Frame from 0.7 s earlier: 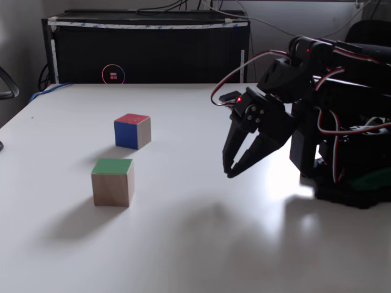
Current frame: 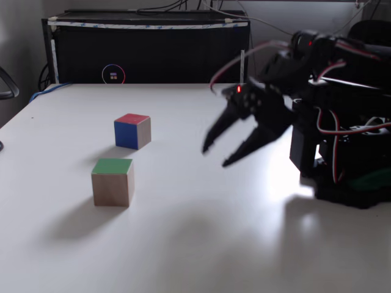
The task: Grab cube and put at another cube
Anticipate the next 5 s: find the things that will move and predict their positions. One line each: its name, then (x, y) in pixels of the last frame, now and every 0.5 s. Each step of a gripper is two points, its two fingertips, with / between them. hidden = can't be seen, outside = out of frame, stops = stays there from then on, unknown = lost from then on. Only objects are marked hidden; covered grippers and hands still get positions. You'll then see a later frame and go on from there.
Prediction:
wooden cube with green top: (113, 182) (113, 182) (113, 182) (113, 182) (113, 182) (112, 182) (110, 178) (107, 172) (115, 120) (135, 83) (138, 85)
gripper: (224, 170)/(209, 161) (211, 157)/(183, 143) (194, 163)/(156, 149) (175, 162)/(124, 142) (141, 165)/(90, 147) (127, 176)/(76, 162) (129, 193)/(80, 185) (121, 189)/(90, 182) (127, 132)/(102, 119) (145, 93)/(125, 79) (147, 95)/(129, 82)

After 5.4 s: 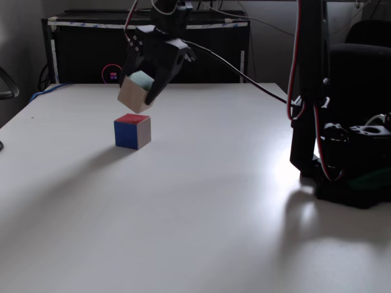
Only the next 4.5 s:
wooden cube with green top: (136, 92) (133, 102) (131, 107) stops
gripper: (145, 103)/(126, 91) (141, 112)/(121, 101) (139, 112)/(113, 99) (143, 108)/(111, 92) (164, 91)/(123, 70) (196, 159)/(153, 137) (215, 169)/(204, 161) (227, 172)/(227, 172) (227, 170)/(227, 170) (226, 167)/(226, 167)

